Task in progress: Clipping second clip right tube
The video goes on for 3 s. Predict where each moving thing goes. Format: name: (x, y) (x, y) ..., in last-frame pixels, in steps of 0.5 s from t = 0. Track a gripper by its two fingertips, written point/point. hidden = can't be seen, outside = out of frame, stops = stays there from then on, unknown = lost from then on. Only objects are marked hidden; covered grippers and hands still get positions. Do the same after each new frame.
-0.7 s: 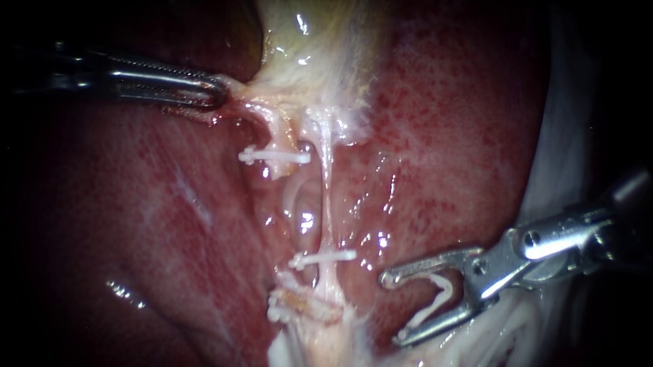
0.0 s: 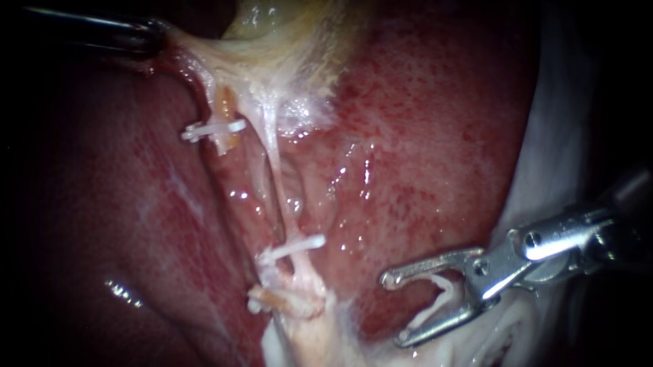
white surgical clip: (430, 301) (399, 236) (336, 211) (313, 224) (306, 233) (298, 243) (291, 252)
right gripper: (383, 279)/(399, 341) (356, 216)/(359, 274) (303, 195)/(297, 245) (279, 213)/(276, 262) (270, 228)/(269, 265) (261, 244)/(262, 268) (252, 259)/(254, 271)

